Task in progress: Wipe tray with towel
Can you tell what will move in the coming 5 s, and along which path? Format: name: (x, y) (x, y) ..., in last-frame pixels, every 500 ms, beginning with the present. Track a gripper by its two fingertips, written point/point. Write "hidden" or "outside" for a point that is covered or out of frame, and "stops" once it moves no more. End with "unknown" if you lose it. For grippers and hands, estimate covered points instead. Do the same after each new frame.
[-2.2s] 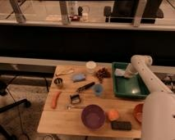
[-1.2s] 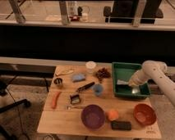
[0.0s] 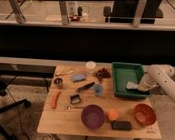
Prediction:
white towel: (134, 87) (133, 82) (129, 76) (126, 73) (124, 73) (122, 75) (123, 79) (127, 85) (130, 87) (133, 86) (133, 82)
robot's right gripper: (140, 88)/(140, 87) (139, 85)/(139, 84) (132, 78)/(132, 78) (130, 74)/(130, 73) (126, 74)/(126, 73) (122, 75)/(122, 74) (126, 80)/(126, 79) (132, 86)/(132, 85) (136, 89)/(136, 88) (139, 88)/(139, 87) (139, 85)/(140, 84)

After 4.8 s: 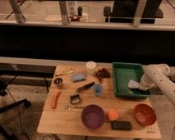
white towel: (135, 85) (130, 78) (126, 76) (123, 75) (126, 79) (132, 81) (129, 82) stops
robot's right gripper: (141, 87)/(141, 86) (134, 79)/(134, 79) (130, 74)/(130, 74) (125, 75)/(125, 75) (130, 81)/(130, 80) (136, 79)/(136, 78) (133, 80)/(133, 80) (132, 80)/(132, 79) (133, 80)/(133, 79) (133, 82)/(134, 76) (133, 87)/(133, 71)

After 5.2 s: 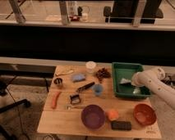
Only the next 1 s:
robot's right gripper: (132, 88)/(133, 71) (133, 87)/(135, 71) (135, 81)/(136, 72)

